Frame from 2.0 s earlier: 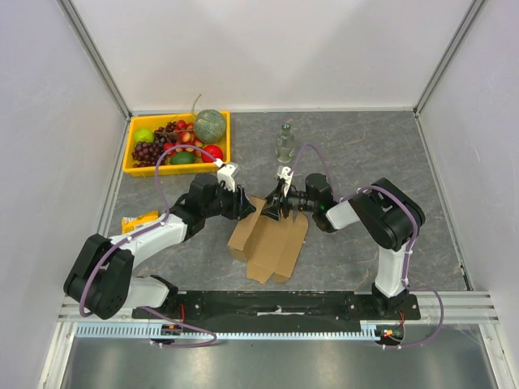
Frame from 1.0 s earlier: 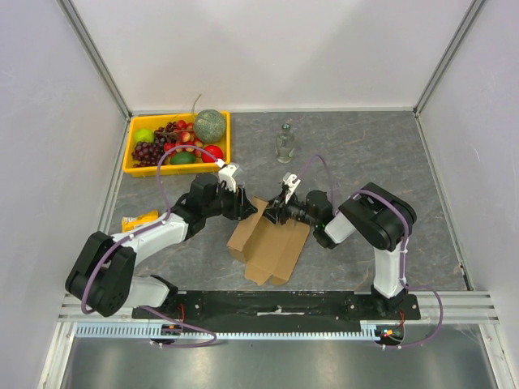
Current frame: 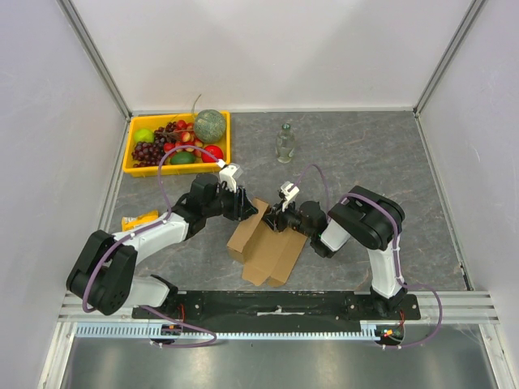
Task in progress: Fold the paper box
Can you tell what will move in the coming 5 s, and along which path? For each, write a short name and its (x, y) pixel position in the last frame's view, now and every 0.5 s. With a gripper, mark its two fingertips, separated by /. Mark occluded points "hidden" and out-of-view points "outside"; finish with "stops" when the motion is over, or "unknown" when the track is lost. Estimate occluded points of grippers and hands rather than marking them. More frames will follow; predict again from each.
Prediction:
brown cardboard box: (268, 241) (267, 241) (267, 241) (267, 241) (268, 241) (265, 240) (262, 242) (262, 246) (261, 249) stops
robot's right gripper: (260, 215)/(264, 211) (260, 215)/(264, 211) (258, 216)/(263, 211) (259, 213)/(263, 210) (259, 208)/(262, 206) (259, 207)/(260, 206) (256, 208)/(263, 203) (260, 213)/(270, 202) (289, 208)/(303, 206) (302, 250)/(314, 254) (286, 260)/(296, 265)

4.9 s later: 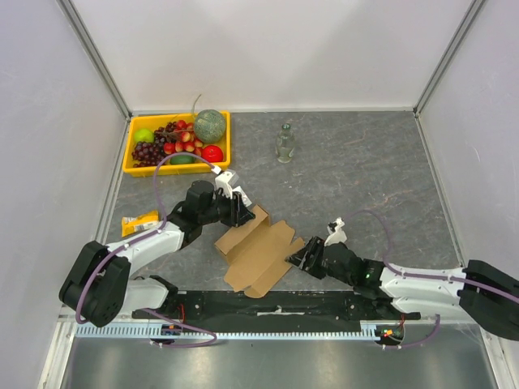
brown cardboard box: (259, 250) (259, 250) (259, 250) (258, 249) (263, 235) (301, 191) (287, 212) (297, 226) (302, 227) (301, 219) (300, 211)
robot's left gripper: (249, 213)/(254, 216) (249, 214)/(254, 216) (248, 214)/(254, 216) (246, 214)/(255, 217) (242, 180)/(261, 186) (212, 162)/(235, 167) (198, 169)/(220, 171) (199, 177)/(218, 178) (200, 180)/(217, 181) (202, 188)/(218, 189) (204, 190)/(224, 189)
robot's right gripper: (287, 259)/(297, 264) (283, 256)/(291, 262) (281, 251)/(285, 254) (283, 253)/(283, 253) (289, 236)/(289, 236) (305, 186)/(305, 186) (301, 182)/(301, 182) (302, 201)/(302, 201) (298, 209)/(298, 209) (286, 204)/(287, 196) (293, 184)/(299, 170)

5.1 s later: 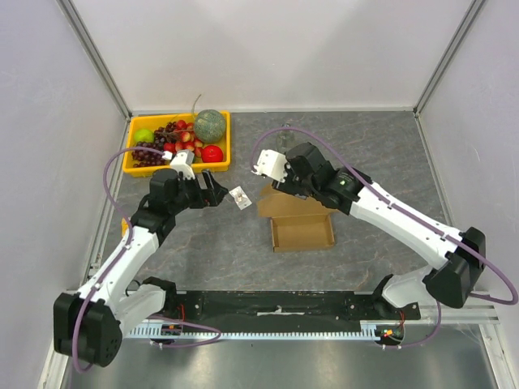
small white packet: (240, 198) (240, 198) (240, 198) (240, 198) (241, 198) (239, 195) (252, 208) (278, 221) (291, 224) (293, 229) (296, 233)
robot's left gripper: (206, 191)/(226, 190) (212, 195)/(232, 191) (221, 199)/(241, 194) (231, 194)/(246, 191) (238, 194)/(241, 193) (238, 194)/(238, 194) (257, 204)/(257, 204) (284, 216)/(284, 216) (293, 218)/(294, 219) (281, 209)/(286, 213) (230, 175)/(244, 176)
robot's right gripper: (294, 183)/(300, 169) (295, 187)/(302, 173) (295, 173)/(306, 159) (295, 175)/(307, 161) (296, 176)/(307, 163) (299, 176)/(311, 162) (310, 170)/(324, 158) (321, 164)/(336, 155) (323, 167)/(340, 157) (324, 168)/(342, 160) (336, 162)/(356, 159)

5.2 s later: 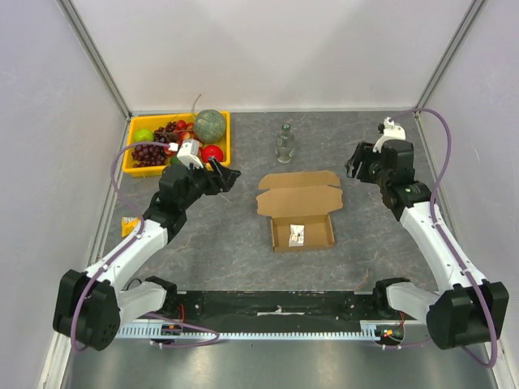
brown cardboard box: (300, 210) (300, 210) (300, 210) (300, 210) (300, 210) (300, 210) (295, 208) (290, 204) (282, 201) stops
small white packet: (297, 235) (297, 235) (297, 235) (297, 235) (297, 235) (297, 235) (290, 232) (285, 227) (279, 224) stops
robot's left gripper: (224, 174)/(239, 172) (240, 189)/(252, 192) (247, 196)/(257, 201) (252, 195)/(260, 199) (259, 194)/(265, 197) (263, 197)/(266, 199) (262, 198)/(262, 198) (256, 191)/(256, 191) (247, 188)/(247, 188) stops
robot's right gripper: (347, 164)/(364, 166) (337, 181)/(353, 181) (332, 189)/(348, 188) (332, 188)/(348, 187) (334, 187)/(349, 186) (334, 185)/(349, 185) (334, 186)/(348, 185) (317, 196)/(329, 191) (315, 195)/(327, 190) (312, 183)/(323, 178) (310, 186)/(320, 182)

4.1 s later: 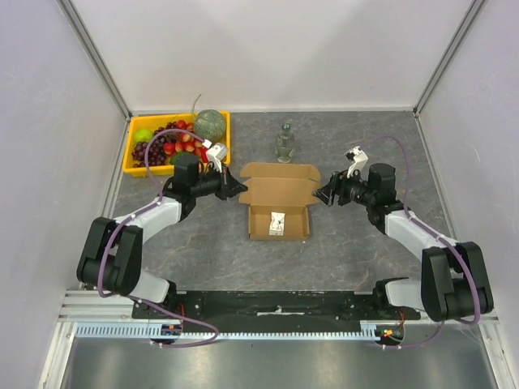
brown cardboard box: (280, 200) (279, 200) (279, 201) (279, 201) (279, 201) (277, 201) (276, 199) (265, 193) stops
small white packet: (277, 224) (277, 224) (276, 225) (276, 225) (275, 225) (274, 224) (272, 224) (260, 217) (265, 216) (269, 217) (269, 214)
robot's left gripper: (247, 188)/(247, 188) (246, 187)/(246, 187) (246, 188)/(246, 188) (246, 188)/(246, 188) (246, 188)/(246, 188) (245, 187)/(245, 187) (244, 186)/(244, 186) (236, 175)/(236, 175) (240, 180)/(240, 180) (238, 187)/(238, 187) (237, 185)/(237, 185)
robot's right gripper: (314, 192)/(326, 188) (312, 184)/(322, 178) (310, 187)/(320, 182) (310, 189)/(317, 186) (308, 188)/(313, 186) (310, 189)/(313, 187) (310, 189)/(310, 189) (297, 187)/(297, 187) (296, 183)/(296, 183) (294, 181)/(294, 181) (290, 176)/(290, 176)

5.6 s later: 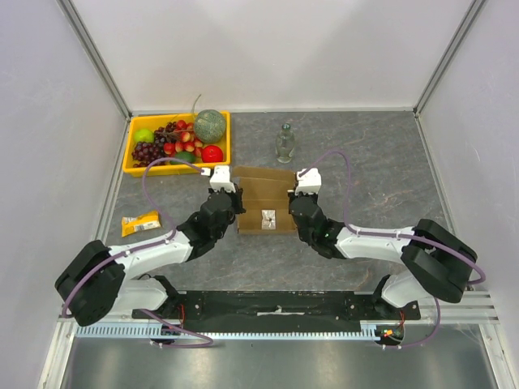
brown cardboard box: (266, 200) (267, 207) (266, 213) (268, 219) (271, 226) (272, 231) (272, 237) stops
small white packet: (268, 220) (272, 221) (272, 225) (275, 232) (278, 239) (277, 245) (274, 250) stops
robot's left gripper: (242, 188)/(242, 188) (241, 196)/(241, 196) (242, 204)/(242, 204) (243, 209)/(243, 209) (245, 216)/(245, 216) (246, 216)/(246, 216) stops
robot's right gripper: (295, 188)/(295, 188) (293, 191)/(293, 191) (293, 203)/(293, 203) (290, 209)/(294, 208) (283, 213)/(296, 207) (288, 214)/(303, 204) (282, 194)/(298, 182) (272, 224)/(278, 209) (272, 221)/(276, 211) (272, 217)/(273, 215) (272, 215)/(272, 215)

